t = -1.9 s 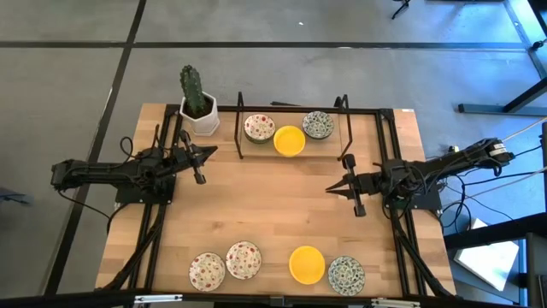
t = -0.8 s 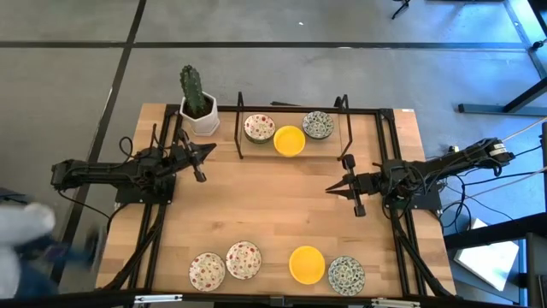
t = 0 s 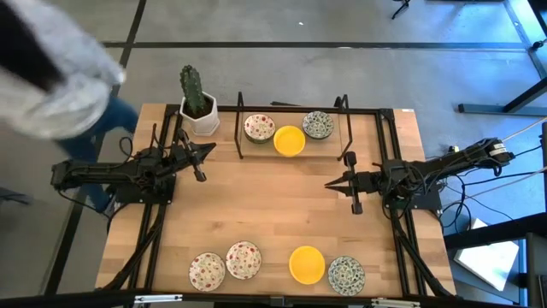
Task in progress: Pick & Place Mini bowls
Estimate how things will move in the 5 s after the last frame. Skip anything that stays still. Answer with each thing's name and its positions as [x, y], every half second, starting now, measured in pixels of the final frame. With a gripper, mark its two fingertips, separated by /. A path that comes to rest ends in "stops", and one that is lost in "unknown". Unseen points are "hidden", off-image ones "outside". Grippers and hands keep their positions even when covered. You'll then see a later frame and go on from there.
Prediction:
blue patterned bowl with teal outside: [346, 275] [346, 275] [346, 275] [346, 275] [346, 275] [346, 275] [346, 274] [344, 264] [342, 254] [337, 239] [324, 206]
robot's right gripper: [326, 186]/[326, 184] [326, 186]/[326, 184] [324, 186]/[324, 184] [329, 209]/[328, 208] [344, 256]/[343, 252] [346, 267]/[344, 252] [346, 267]/[344, 253] [345, 262]/[344, 255] [343, 256]/[342, 256] [330, 225]/[330, 224] [325, 189]/[325, 188]

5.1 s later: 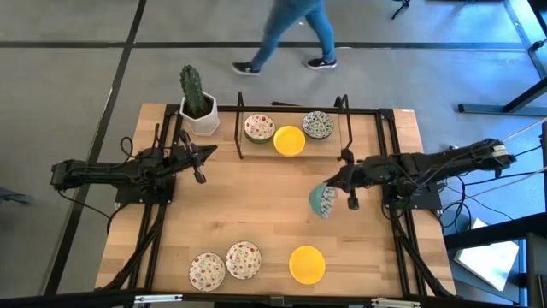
blue patterned bowl with teal outside: [322, 200] [315, 194] [316, 195] [316, 195] [316, 195] [316, 195] [316, 195] [314, 195] [308, 178] [305, 140] [314, 120]
robot's right gripper: [324, 185]/[324, 184] [318, 179]/[318, 178] [319, 179]/[319, 179] [319, 180]/[319, 179] [319, 179]/[319, 178] [319, 179]/[319, 178] [318, 181]/[318, 180] [315, 181]/[315, 180] [313, 164]/[313, 163] [313, 117]/[313, 117] [320, 110]/[320, 110]

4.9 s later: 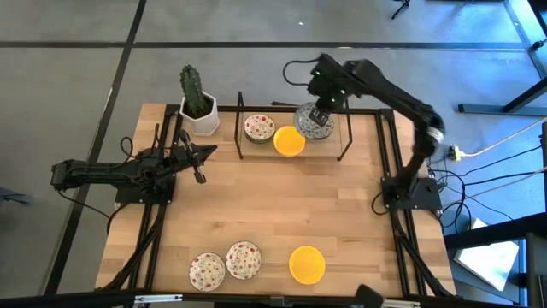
robot's right gripper: [318, 108]/[318, 107] [325, 110]/[325, 109] [324, 114]/[324, 114] [325, 117]/[326, 116] [325, 118]/[327, 116] [324, 109]/[329, 105] [320, 108]/[321, 107] [324, 110]/[324, 110] [320, 104]/[321, 104] [307, 138]/[307, 138] [361, 164]/[360, 163]

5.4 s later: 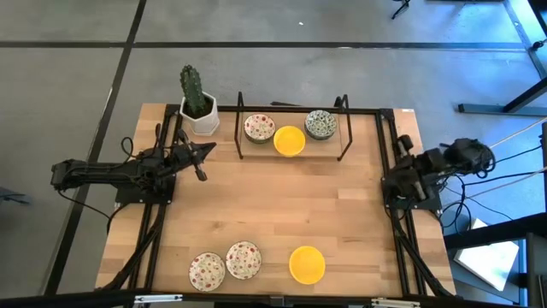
robot's left gripper: [216, 143]/[216, 143] [216, 143]/[216, 143] [216, 143]/[216, 143] [217, 144]/[217, 144] [219, 157]/[219, 157] [223, 162]/[223, 162] [224, 177]/[224, 177] [241, 191]/[241, 191] [243, 215]/[243, 217] [245, 236]/[245, 248] [248, 227]/[247, 239]
robot's right gripper: [381, 173]/[381, 173] [368, 184]/[368, 184] [355, 184]/[355, 184] [355, 184]/[355, 184] [354, 186]/[354, 186] [354, 186]/[354, 186] [357, 182]/[357, 182] [356, 184]/[356, 184] stops

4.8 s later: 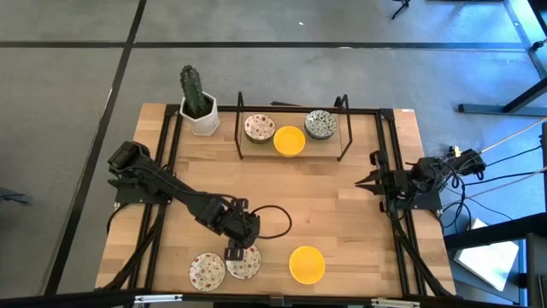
white bowl with red floral pattern: [244, 260] [244, 260] [242, 255] [241, 255] [247, 253] [248, 250] [246, 248] [244, 246] [248, 236] [254, 219] [261, 203]
robot's left gripper: [249, 229]/[248, 241] [244, 232]/[243, 244] [243, 232]/[243, 243] [243, 237]/[243, 239] [250, 234]/[250, 235] [249, 231]/[249, 231] [248, 226]/[248, 233] [247, 224]/[246, 233] [246, 230]/[246, 230] [248, 194]/[248, 195] [258, 180]/[258, 180]

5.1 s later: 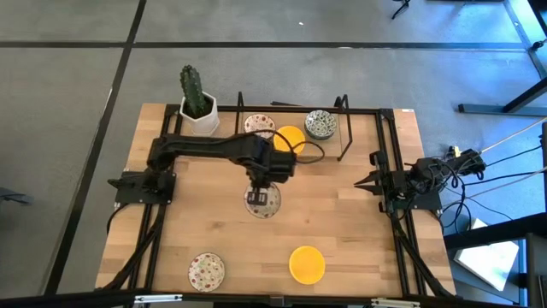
white bowl with red floral pattern: [262, 199] [265, 164] [267, 130] [264, 107] [259, 113] [259, 121] stops
robot's left gripper: [263, 182]/[263, 182] [275, 146]/[275, 147] [265, 105]/[265, 105] [258, 94]/[258, 95] [254, 100]/[254, 100] [252, 108]/[252, 108] [253, 113]/[253, 114] [255, 118]/[255, 118] [256, 113]/[258, 117] [252, 103]/[254, 111] [260, 102]/[260, 106]

